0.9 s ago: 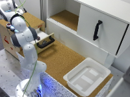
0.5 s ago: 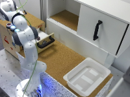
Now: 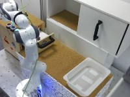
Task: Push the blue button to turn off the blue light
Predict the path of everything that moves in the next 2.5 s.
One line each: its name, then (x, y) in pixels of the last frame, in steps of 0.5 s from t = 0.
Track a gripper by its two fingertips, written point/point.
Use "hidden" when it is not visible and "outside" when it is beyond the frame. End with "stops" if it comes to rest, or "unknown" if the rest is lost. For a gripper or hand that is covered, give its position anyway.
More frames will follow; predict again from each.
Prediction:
gripper: (14, 23)/(14, 23) (14, 22)/(14, 22) (15, 16)/(15, 16) (20, 17)/(13, 17) (22, 17)/(14, 17) (22, 17)/(14, 18)

